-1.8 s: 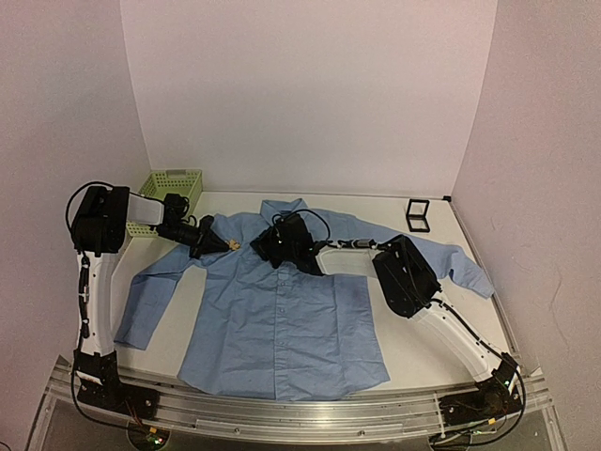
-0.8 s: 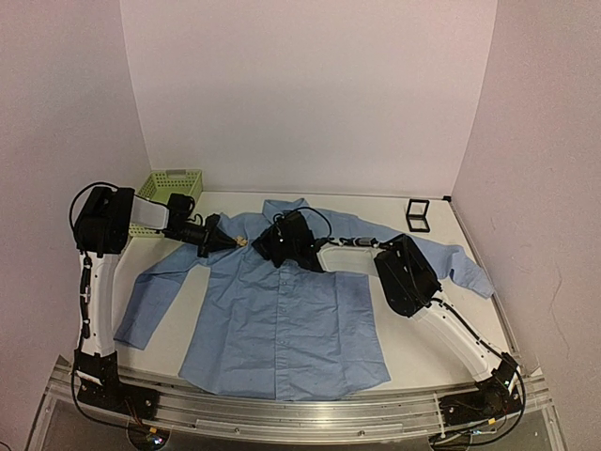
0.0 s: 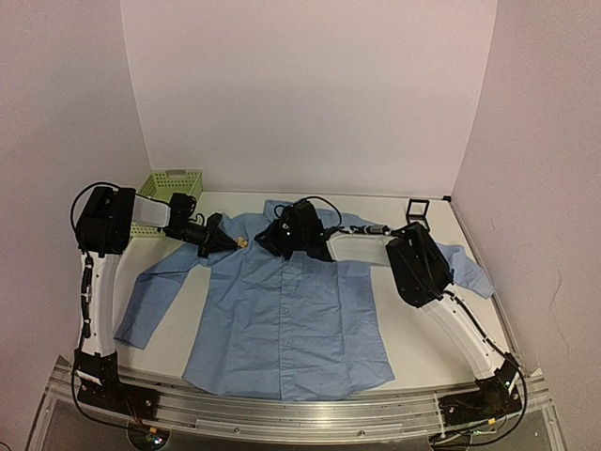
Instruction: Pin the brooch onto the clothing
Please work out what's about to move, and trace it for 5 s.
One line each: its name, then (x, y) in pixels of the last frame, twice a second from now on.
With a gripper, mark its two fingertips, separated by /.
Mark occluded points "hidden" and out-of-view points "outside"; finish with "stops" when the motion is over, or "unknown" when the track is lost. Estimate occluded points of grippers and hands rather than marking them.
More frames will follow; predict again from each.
robot's left gripper: (236, 246)/(236, 245) (235, 246)/(236, 246) (235, 246)/(235, 246) (234, 246)/(234, 246) (236, 243)/(236, 242) (239, 240)/(239, 240) (242, 241)/(242, 240) (244, 239)/(244, 238) (242, 245)/(242, 244) (245, 247)/(245, 247) (248, 249)/(249, 249)
robot's right gripper: (257, 238)/(261, 242) (258, 219)/(263, 225) (256, 238)/(260, 244) (261, 240)/(262, 243) (261, 239)/(262, 241) (261, 239)/(262, 241) (261, 239)/(261, 240) (262, 238)/(262, 238) (261, 235)/(262, 239) (256, 232)/(258, 236) (256, 235)/(257, 237)

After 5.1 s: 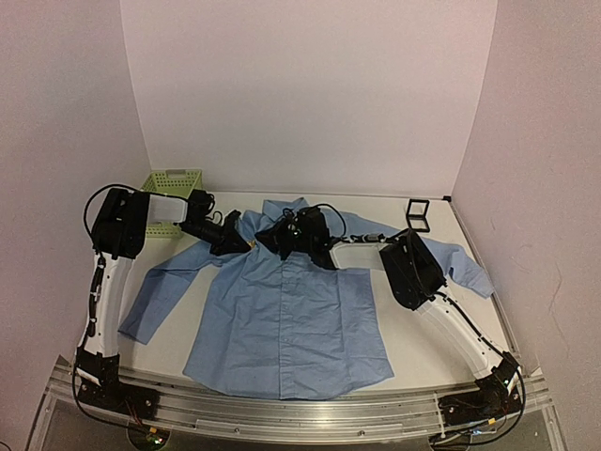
robot's left gripper: (249, 250)/(249, 249) (251, 249)/(251, 249) (256, 252)/(256, 251) (255, 252)/(256, 252) (249, 253)/(252, 250) (243, 253)/(246, 251) (249, 251)/(250, 250) (249, 250)/(250, 249) (245, 253)/(246, 252) (243, 267)/(245, 272) (246, 268)/(248, 277)
robot's right gripper: (256, 236)/(257, 238) (257, 240)/(257, 240) (261, 246)/(261, 247) (260, 247)/(260, 247) (261, 247)/(261, 247) (259, 247)/(259, 247) stops

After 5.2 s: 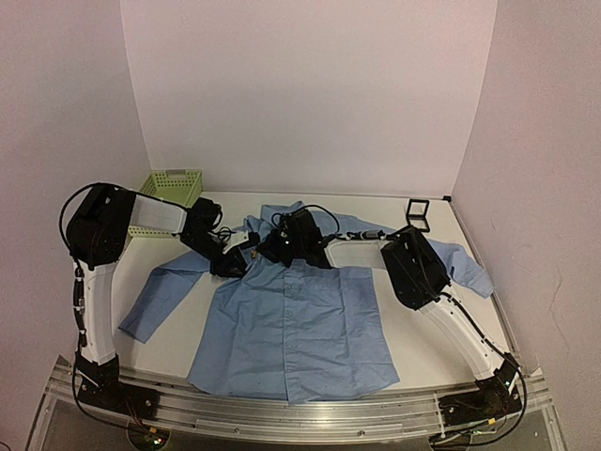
robot's left gripper: (245, 268)/(246, 276) (243, 245)/(245, 252) (248, 247)/(251, 257) (253, 248)/(254, 259) (254, 250)/(255, 259) (252, 249)/(253, 257) (253, 250)/(253, 256) (253, 252)/(254, 256) (253, 255)/(253, 259) (252, 262)/(252, 267) (251, 262)/(251, 266)
robot's right gripper: (259, 250)/(259, 250) (260, 249)/(260, 249) (262, 249)/(262, 249) (262, 247)/(262, 247) (265, 243)/(265, 243) stops

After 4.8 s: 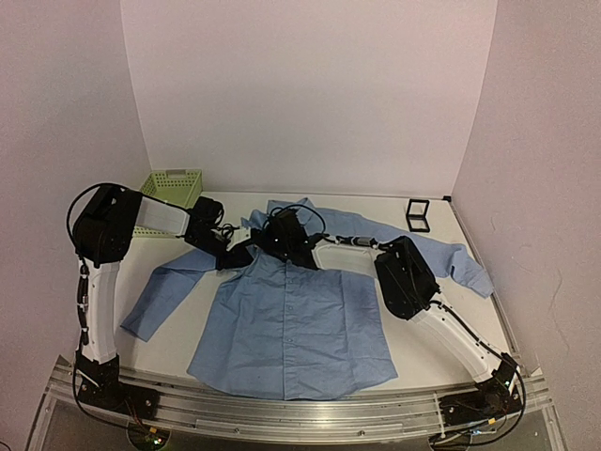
robot's left gripper: (252, 263)/(252, 268) (248, 254)/(249, 263) (257, 240)/(257, 250) (251, 241)/(251, 248) (253, 241)/(252, 245) (253, 245)/(253, 246) (254, 247)/(254, 248) (254, 248)/(254, 249) (253, 249)/(253, 249) (253, 249)/(253, 249) (249, 242)/(248, 249)
robot's right gripper: (266, 240)/(266, 240) (265, 239)/(265, 239) (265, 239)/(265, 239) (265, 239)/(265, 239) (265, 239)/(265, 239) (265, 239)/(265, 239) (265, 239)/(265, 239) (265, 239)/(265, 239) (267, 239)/(268, 240) (264, 237)/(268, 240) (269, 239)/(279, 245)

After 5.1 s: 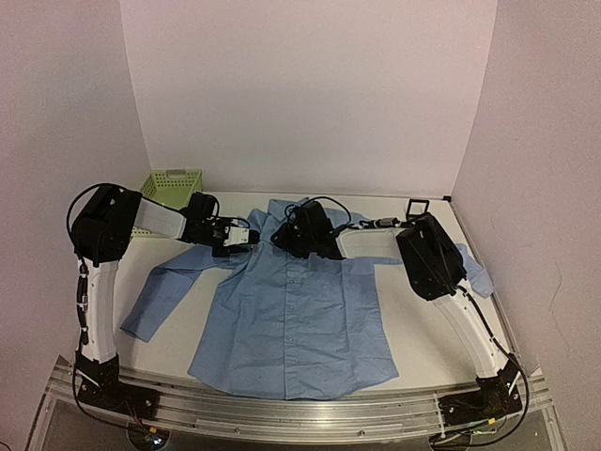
orange maple leaf brooch: (253, 245) (253, 245) (252, 244) (253, 239) (258, 229) (259, 230) (259, 234) stops
robot's left gripper: (246, 239)/(246, 250) (218, 207)/(234, 220) (214, 233)/(235, 242) (226, 241)/(227, 241) (218, 199)/(219, 199) (213, 226)/(214, 227) (208, 219)/(218, 229) (241, 199)/(248, 206) (243, 210)/(250, 216) (238, 186)/(251, 200) (137, 262)/(161, 275)
robot's right gripper: (273, 238)/(283, 244) (283, 230)/(294, 235) (294, 242)/(307, 247) (303, 254)/(316, 259) (305, 251)/(317, 256) (306, 251)/(318, 256) (317, 248)/(330, 252) (341, 217)/(341, 217) (343, 218)/(343, 218) (340, 211)/(344, 213) (344, 224)/(355, 229)

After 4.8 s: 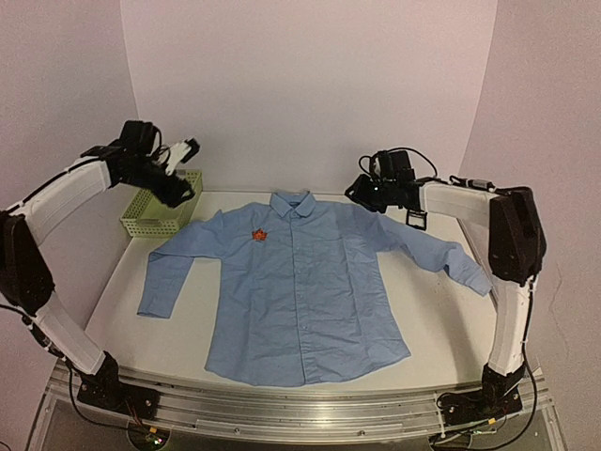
blue button-up shirt: (299, 283) (296, 284) (294, 284) (291, 287) (288, 290) (288, 290) (288, 290) (288, 290) (287, 289) stops
robot's left gripper: (176, 186)/(193, 200) (133, 291)/(156, 302) (133, 300)/(148, 315) (108, 304)/(120, 325) (124, 292)/(131, 320) (210, 205)/(219, 219) (228, 207)/(239, 217) (229, 210)/(239, 221) (226, 206)/(235, 218) (228, 203)/(238, 216) (214, 160)/(236, 180)
robot's right gripper: (345, 195)/(354, 200) (351, 266)/(360, 269) (361, 296)/(364, 297) (353, 306)/(356, 307) (349, 299)/(355, 300) (390, 269)/(391, 269) (486, 259)/(486, 259) (489, 291)/(489, 291) (492, 291)/(493, 291) (492, 288)/(492, 288) (483, 207)/(493, 210)

